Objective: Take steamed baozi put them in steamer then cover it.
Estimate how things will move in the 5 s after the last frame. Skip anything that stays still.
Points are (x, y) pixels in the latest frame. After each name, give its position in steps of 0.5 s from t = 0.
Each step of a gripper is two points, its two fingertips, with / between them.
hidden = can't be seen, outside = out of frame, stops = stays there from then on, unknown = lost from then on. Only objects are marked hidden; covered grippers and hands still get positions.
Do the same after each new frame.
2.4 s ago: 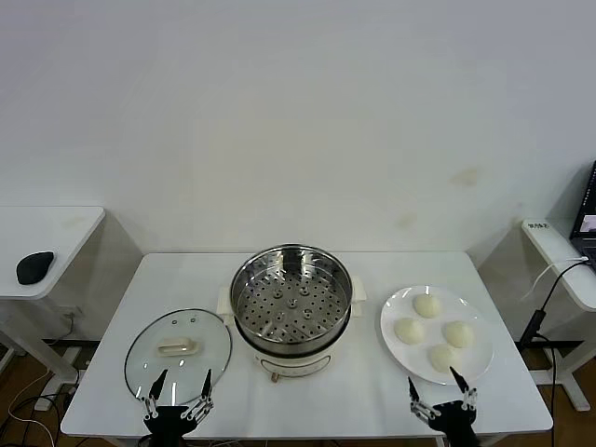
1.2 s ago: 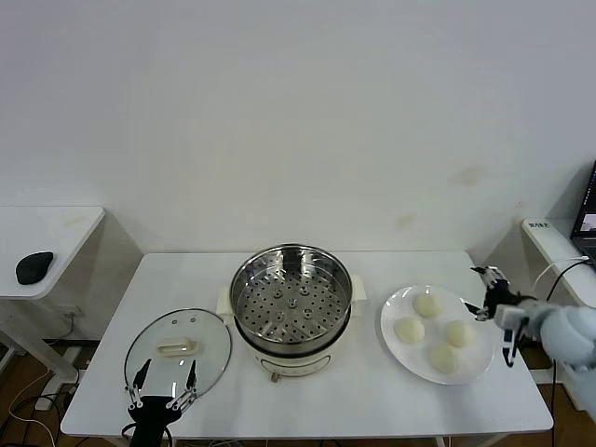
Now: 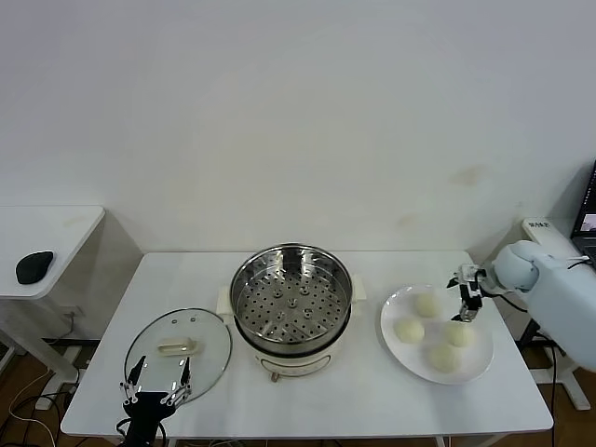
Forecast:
white baozi bun: (427, 305) (427, 305) (427, 305) (429, 299) (430, 276) (386, 246) (323, 253) (294, 264) (288, 273) stops
robot's left gripper: (144, 357)/(187, 359) (141, 356)/(184, 357) (141, 357)/(184, 357) (140, 357)/(184, 357) (142, 354)/(186, 355) (134, 353)/(178, 354) (126, 354)/(170, 354) (121, 350)/(166, 350) stops
robot's right gripper: (443, 289)/(445, 319) (431, 292)/(433, 320) (432, 295)/(434, 317) (435, 291)/(437, 310) (426, 258)/(429, 280) (364, 231)/(371, 253) (302, 247)/(317, 267) (282, 258)/(302, 272) (278, 266)/(303, 278) (285, 246)/(314, 265) (356, 238)/(376, 269)

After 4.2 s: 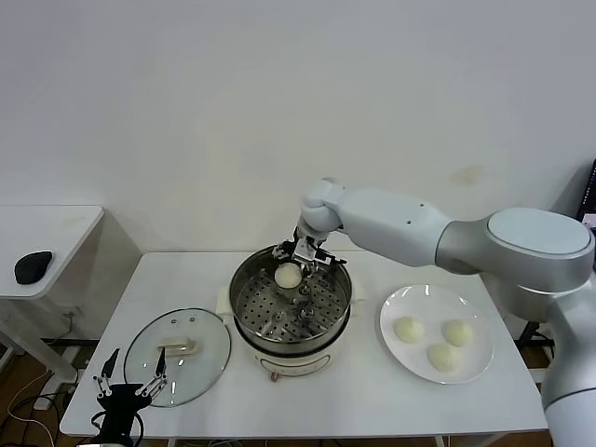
white baozi bun: (409, 330) (409, 330) (409, 330) (409, 330) (409, 330) (409, 330) (408, 328) (405, 311) (380, 276) (322, 255) (274, 278)
robot's left gripper: (118, 350)/(163, 349) (119, 348)/(164, 348) (126, 349)/(170, 350) (125, 348)/(170, 349) (120, 349)/(164, 349) (116, 351)/(161, 350) (115, 354)/(160, 353) (116, 352)/(161, 352) (120, 348)/(164, 348) (112, 343)/(157, 343) (106, 342)/(152, 341)
robot's right gripper: (276, 262)/(306, 275) (306, 235)/(332, 260) (386, 253)/(403, 287) (418, 300)/(432, 335) (421, 314)/(432, 348) (410, 314)/(418, 345) (409, 319)/(414, 341) (410, 303)/(414, 319) (375, 244)/(380, 263) (307, 250)/(310, 270) (272, 274)/(274, 294)

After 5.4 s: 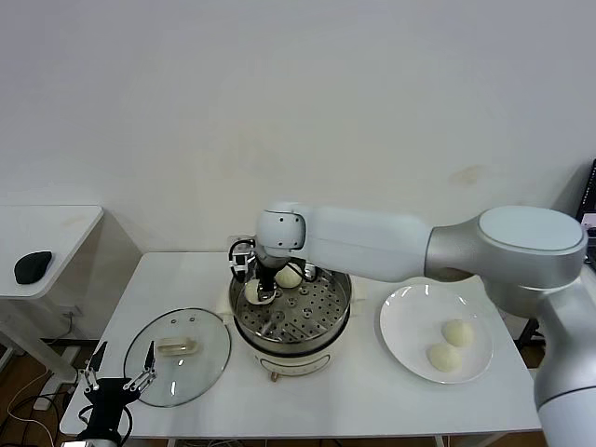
white baozi bun: (444, 358) (444, 358) (444, 358) (444, 358) (444, 358) (444, 358) (444, 356) (438, 335) (426, 301) (361, 266) (303, 294)
robot's left gripper: (106, 343)/(152, 342) (108, 341)/(154, 341) (118, 342)/(163, 343) (122, 348)/(166, 348) (119, 354)/(163, 354) (114, 357)/(159, 356) (116, 356)/(160, 356) (115, 353)/(160, 353) (114, 350)/(159, 350) (107, 351)/(153, 350) (97, 352)/(144, 349)
robot's right gripper: (258, 283)/(260, 303) (273, 263)/(278, 297) (367, 264)/(379, 299) (431, 307)/(445, 343) (447, 333)/(462, 369) (444, 338)/(457, 372) (442, 343)/(451, 371) (443, 334)/(450, 360) (417, 277)/(424, 304) (339, 252)/(351, 279) (290, 288)/(311, 309)

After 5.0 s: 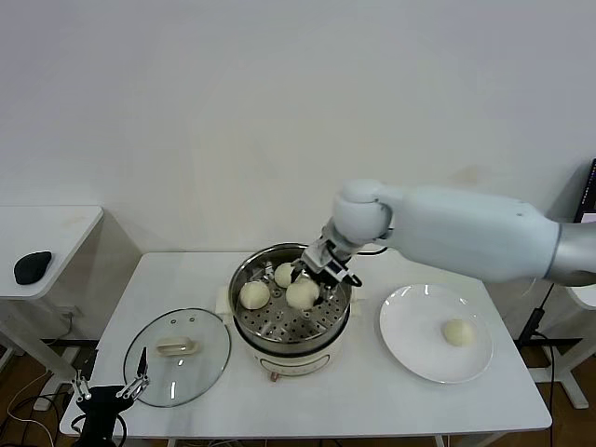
white baozi bun: (303, 294) (284, 317) (283, 323) stops
white baozi bun: (458, 333) (458, 333) (458, 333) (458, 333) (458, 333) (458, 333) (458, 333) (458, 333) (456, 323) (450, 301) (405, 267)
robot's right gripper: (290, 288)/(311, 309) (272, 311)/(298, 325) (266, 310)/(301, 325) (309, 276)/(338, 302) (401, 273)/(419, 307) (449, 301)/(462, 335) (461, 314)/(470, 347) (456, 316)/(462, 347) (458, 321)/(463, 344) (456, 300)/(461, 323) (400, 245)/(405, 271)

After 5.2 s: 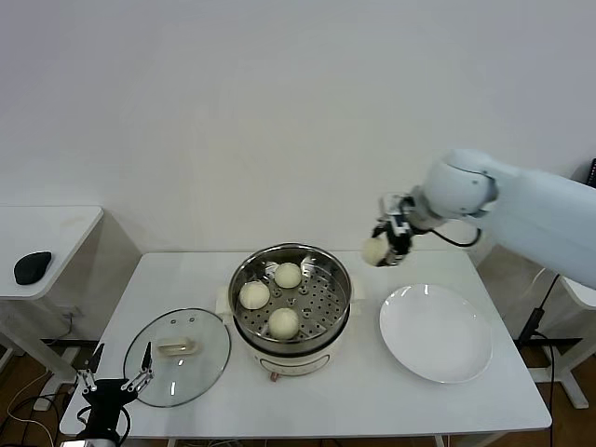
white baozi bun: (376, 251) (320, 266) (308, 284) (313, 294) stops
robot's left gripper: (103, 345)/(148, 344) (94, 346)/(140, 343) (93, 347)/(139, 344) (93, 348)/(139, 345) (97, 345)/(143, 343) (99, 346)/(144, 343) (102, 348)/(148, 347) (102, 341)/(141, 357) (138, 340)/(156, 365) (160, 331)/(172, 355) (164, 315)/(175, 338)
robot's right gripper: (367, 240)/(372, 267) (314, 258)/(318, 283) (308, 275)/(312, 299) (314, 281)/(318, 307) (316, 265)/(319, 300) (314, 253)/(302, 288) (351, 242)/(323, 268) (433, 302)/(397, 310) (492, 341)/(451, 340) (512, 365)/(470, 360) (514, 376)/(471, 371)

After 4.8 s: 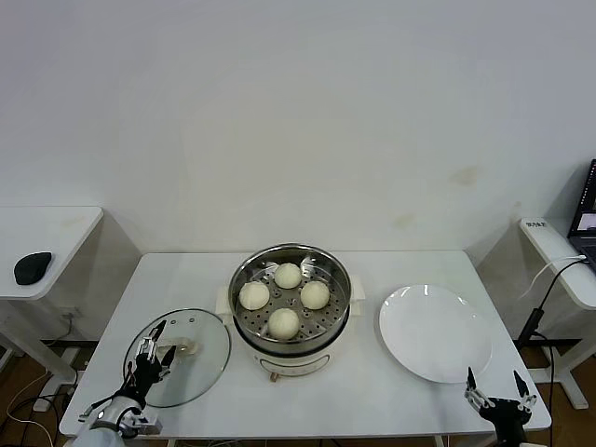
glass lid with cream handle: (178, 357) (178, 357) (176, 357) (165, 350) (129, 332) (152, 304) (208, 284) (258, 280) (287, 287) (290, 291) (290, 293)
robot's left gripper: (163, 321)/(175, 345) (167, 311)/(176, 333) (171, 321)/(174, 329) (164, 319)/(165, 321) (121, 299)/(123, 301) (120, 258)/(122, 260) (199, 246)/(200, 248) (250, 242)/(251, 244) (281, 246)/(281, 249) (286, 251)/(286, 254) (287, 255)/(287, 258)
robot's right gripper: (514, 373)/(471, 368) (511, 379)/(469, 374) (504, 379)/(462, 375) (491, 376)/(450, 374) (484, 373)/(444, 373) (472, 370)/(432, 372) (464, 365)/(424, 370) (455, 367)/(416, 373) (452, 369)/(414, 376) (448, 370)/(410, 377) (444, 370)/(407, 377)

